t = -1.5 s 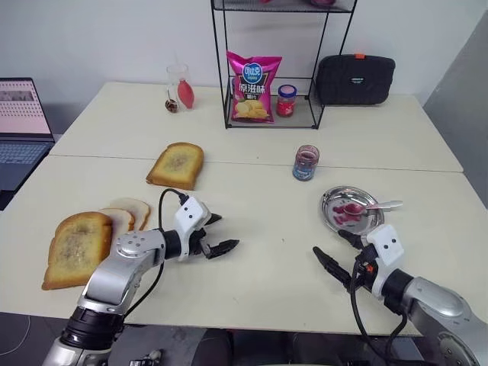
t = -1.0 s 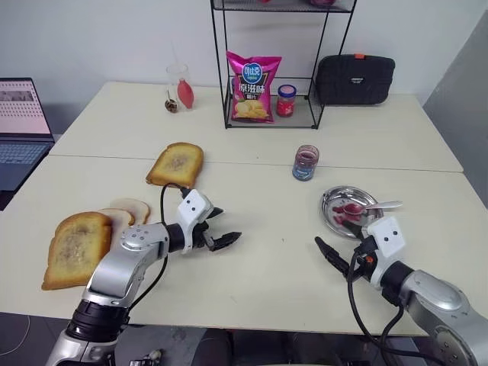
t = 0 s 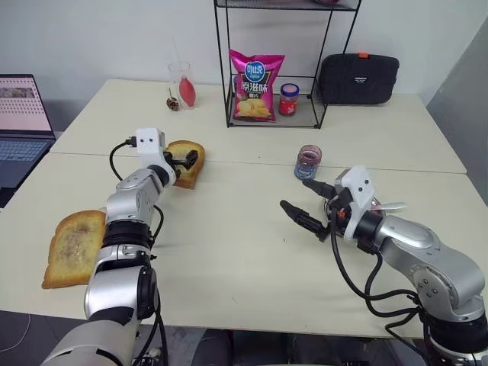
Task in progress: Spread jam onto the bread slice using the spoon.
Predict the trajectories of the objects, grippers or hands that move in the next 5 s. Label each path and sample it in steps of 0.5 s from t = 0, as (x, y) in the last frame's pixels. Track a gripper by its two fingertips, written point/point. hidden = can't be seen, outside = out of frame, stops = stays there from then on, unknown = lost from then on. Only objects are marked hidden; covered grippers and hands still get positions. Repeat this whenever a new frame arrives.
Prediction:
toasted bread slice: (176, 165) (180, 164) (183, 163) (187, 162) (200, 149) (236, 174) (262, 223) stops
left gripper: (168, 153)/(195, 152) (169, 158)/(188, 158) (171, 164)/(181, 164) (172, 165)/(176, 170) (186, 147)/(185, 152) (222, 162)/(221, 167) (248, 204)/(250, 210) (248, 196)/(253, 211) (269, 191)/(275, 219) (282, 189)/(289, 223) (285, 190)/(292, 225)
right gripper: (280, 201)/(303, 181) (280, 203)/(303, 182) (280, 205)/(303, 184) (280, 205)/(303, 185) (285, 203)/(308, 181) (299, 221)/(322, 198) (313, 242)/(336, 221) (346, 237)/(376, 226) (390, 219)/(402, 212) (404, 201)/(406, 194) (397, 200)/(400, 193)

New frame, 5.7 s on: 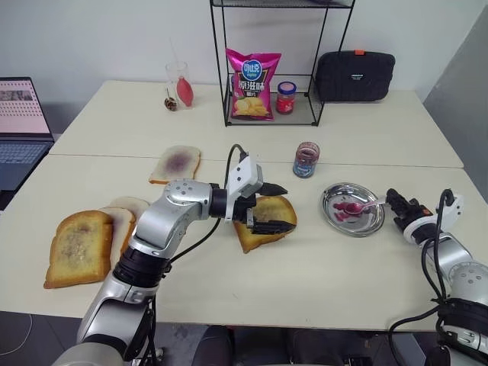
metal spoon: (369, 204) (368, 192) (358, 140) (343, 123) (333, 120) (324, 129) (314, 146) (314, 151) (318, 149) (319, 145) (323, 139)
left gripper: (288, 191)/(296, 226) (283, 188)/(292, 221) (270, 174)/(286, 200) (262, 168)/(282, 192) (256, 167)/(276, 190) (253, 167)/(274, 190) (251, 167)/(272, 191) (252, 167)/(273, 191) (254, 166)/(275, 189) stops
right gripper: (387, 198)/(390, 191) (390, 182)/(392, 172) (379, 123)/(382, 111) (356, 107)/(359, 98) (342, 105)/(345, 96) (332, 112)/(334, 101) (319, 129)/(319, 119) (322, 136)/(323, 127) (331, 136)/(334, 125) (334, 131)/(337, 120) (339, 128)/(342, 118)

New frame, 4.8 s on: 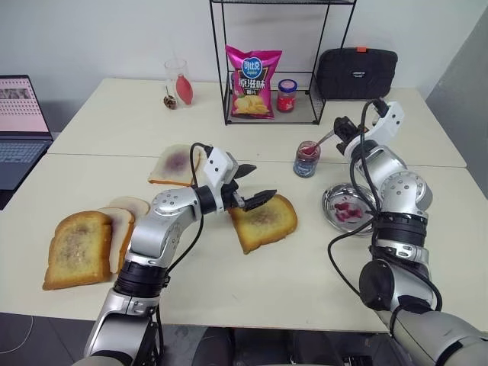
metal spoon: (320, 142) (326, 135) (319, 133) (275, 173) (256, 197) (283, 193) (264, 188) (270, 201) (289, 182) (377, 196) (377, 208)
left gripper: (257, 167)/(277, 191) (255, 167)/(274, 193) (244, 175)/(262, 202) (219, 208)/(239, 235) (213, 220)/(235, 246) (219, 214)/(239, 241) (222, 210)/(241, 237) (219, 210)/(239, 238) (226, 200)/(246, 228) (291, 174)/(295, 210) (302, 187)/(304, 222)
right gripper: (335, 130)/(338, 120) (345, 124)/(349, 114) (338, 119)/(342, 109) (281, 154)/(280, 144) (257, 177)/(254, 168) (286, 175)/(283, 165) (275, 168)/(273, 157) (283, 184)/(281, 174) (307, 167)/(306, 156) (400, 184)/(402, 172) (396, 197)/(399, 183)

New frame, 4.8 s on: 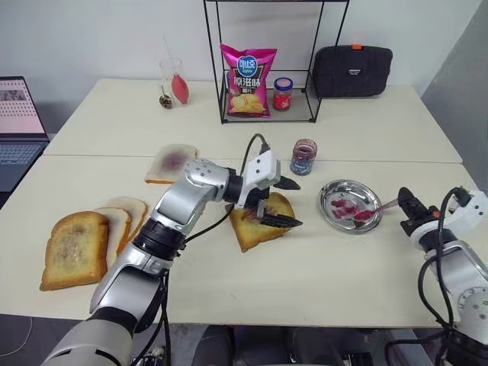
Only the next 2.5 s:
left gripper: (301, 188)/(303, 223) (303, 185)/(307, 220) (298, 176)/(303, 211) (294, 176)/(300, 210) (290, 176)/(296, 209) (288, 176)/(295, 209)
right gripper: (399, 200)/(402, 189) (392, 192)/(394, 175) (389, 192)/(388, 172) (385, 198)/(385, 180) (382, 204)/(381, 188) (380, 207)/(380, 191)

